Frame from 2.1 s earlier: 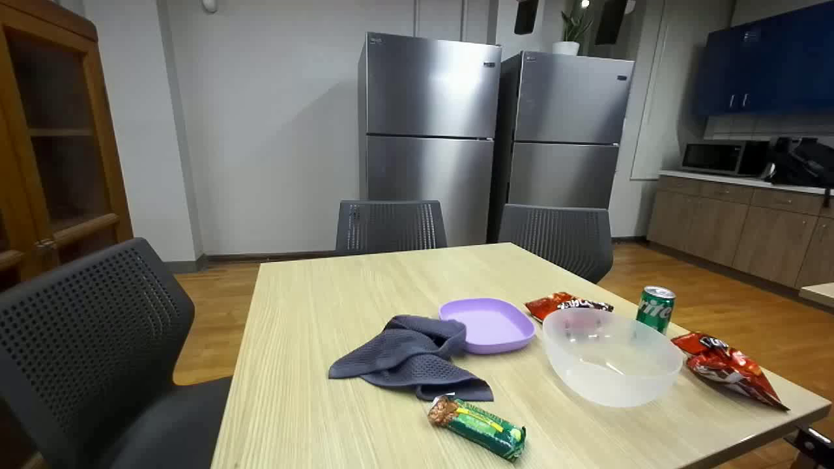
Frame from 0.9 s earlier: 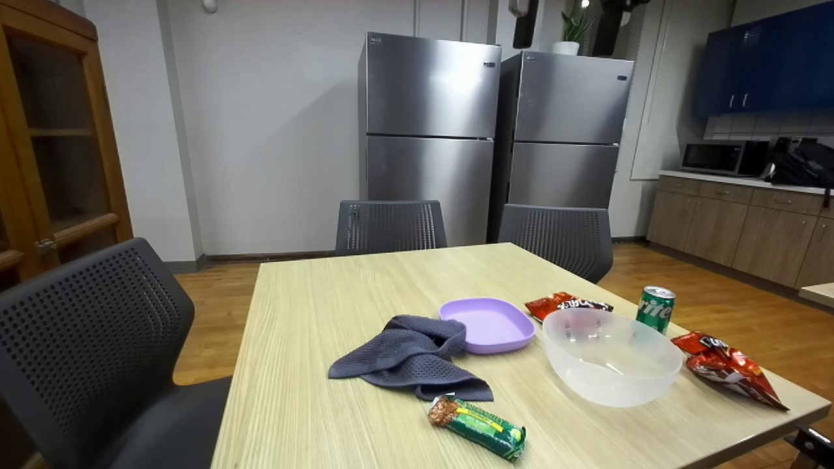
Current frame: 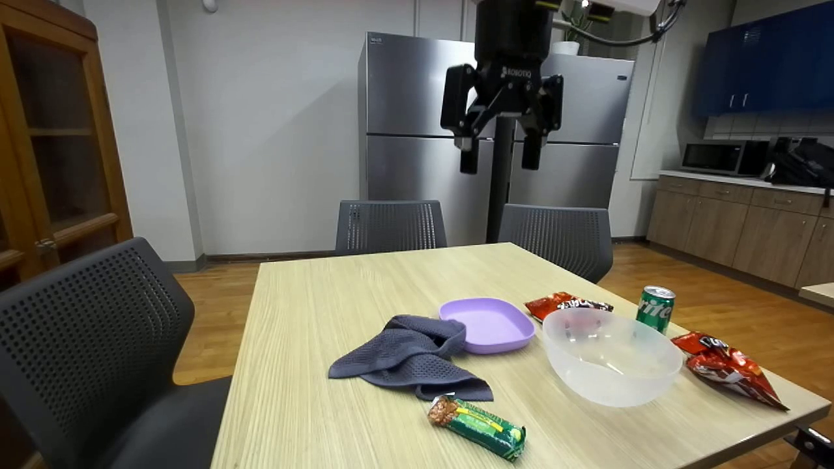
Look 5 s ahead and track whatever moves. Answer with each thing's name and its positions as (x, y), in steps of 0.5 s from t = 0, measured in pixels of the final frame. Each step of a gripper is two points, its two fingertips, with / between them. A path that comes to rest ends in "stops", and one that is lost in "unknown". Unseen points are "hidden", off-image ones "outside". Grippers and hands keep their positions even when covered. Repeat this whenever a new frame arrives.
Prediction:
gripper: (525, 168)/(472, 172) (516, 232)/(478, 248) (512, 288)/(483, 315) (513, 294)/(485, 322) (513, 294)/(485, 322) (514, 302)/(489, 333) (504, 341)/(490, 382) (495, 364)/(485, 409) (484, 384)/(475, 432) (474, 399)/(464, 449) (476, 403)/(465, 453)

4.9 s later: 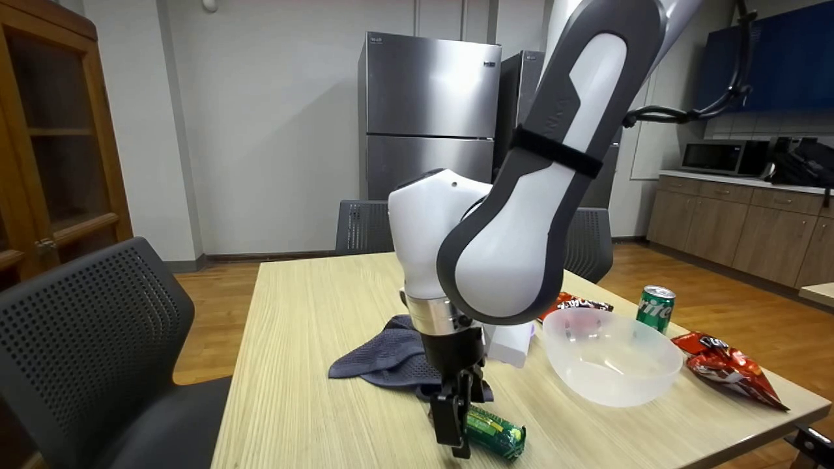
green granola bar: (477, 427) (477, 429) (476, 436) (483, 422) (495, 379) (499, 341) (497, 314) (493, 305) (487, 309) (475, 315) (467, 320)
gripper: (475, 402)/(464, 452) (476, 412)/(468, 453) (471, 427)/(467, 451) (476, 418)/(471, 441) (492, 371)/(487, 391) (496, 336)/(490, 351) (496, 309)/(489, 322) (494, 303)/(486, 314) (488, 306)/(479, 315) (476, 316)/(464, 322) (466, 316)/(451, 322)

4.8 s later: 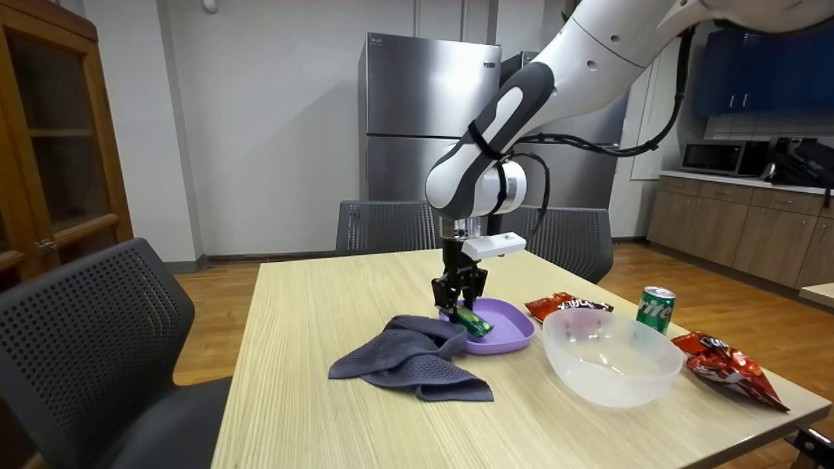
gripper: (467, 318)/(455, 323) (468, 310)/(445, 320) (477, 299)/(449, 310) (506, 285)/(478, 295) (544, 292)/(515, 301) (565, 294)/(536, 304) (581, 292)/(550, 301) (589, 291)/(557, 299) (593, 295)/(561, 302) stops

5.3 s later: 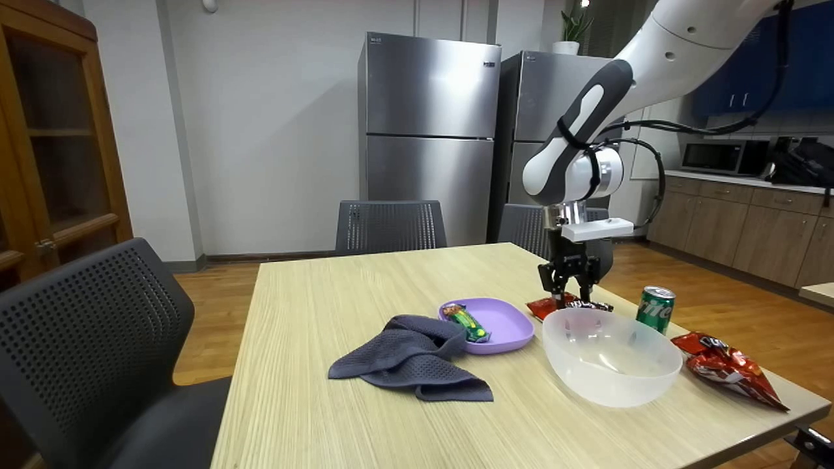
red Doritos chip bag: (563, 311) (562, 313) (560, 310) (556, 294) (557, 279) (568, 276) (583, 299) (593, 343) (601, 358) stops
gripper: (586, 305)/(564, 311) (575, 310)/(571, 311) (570, 308)/(569, 308) (560, 293)/(559, 293) (564, 273)/(563, 273) (576, 266)/(576, 266) (595, 289)/(595, 289) (608, 311)/(607, 312) (612, 305)/(600, 317) (613, 296)/(595, 315) (614, 297)/(595, 316)

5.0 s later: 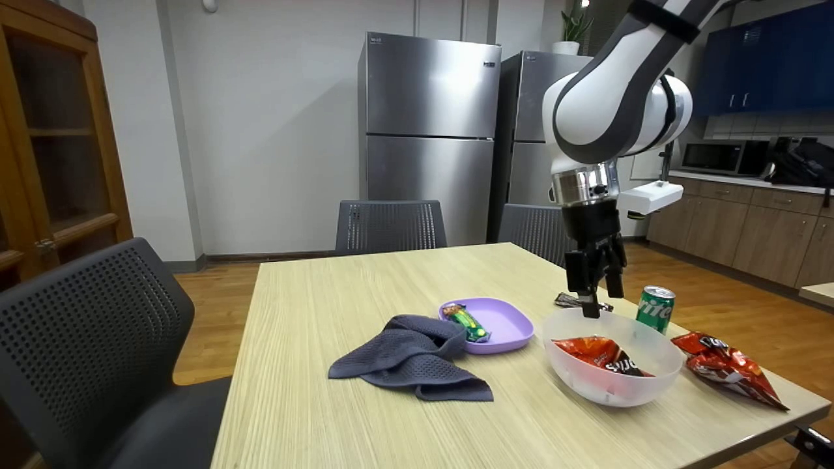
gripper: (614, 297)/(595, 316) (614, 297)/(595, 316) (624, 295)/(602, 311) (686, 286)/(663, 296) (721, 290)/(703, 304) (739, 304)/(735, 328) (734, 324)/(731, 353) (739, 333)/(730, 364) (748, 343)/(737, 375) (758, 360)/(748, 394) (751, 355)/(740, 387)

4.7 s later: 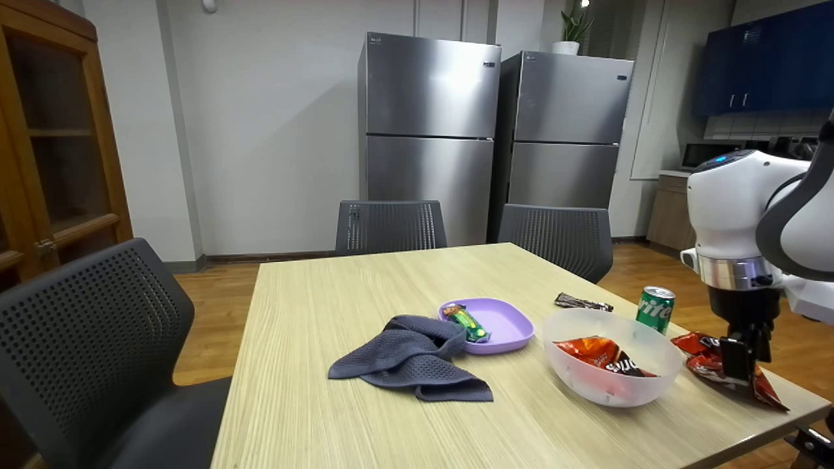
red Doritos chip bag: (727, 367) (727, 367) (727, 367) (727, 367) (726, 367) (723, 364) (720, 361) (723, 344) (717, 316) (696, 294) (657, 289)
gripper: (759, 360)/(749, 394) (746, 352)/(734, 383) (737, 345)/(721, 375) (734, 348)/(716, 377) (727, 358)/(716, 377) (721, 369)/(720, 371) (720, 367)/(720, 368) (725, 345)/(724, 346) (729, 316)/(729, 317) (705, 294)/(704, 295) (659, 286)/(658, 287)

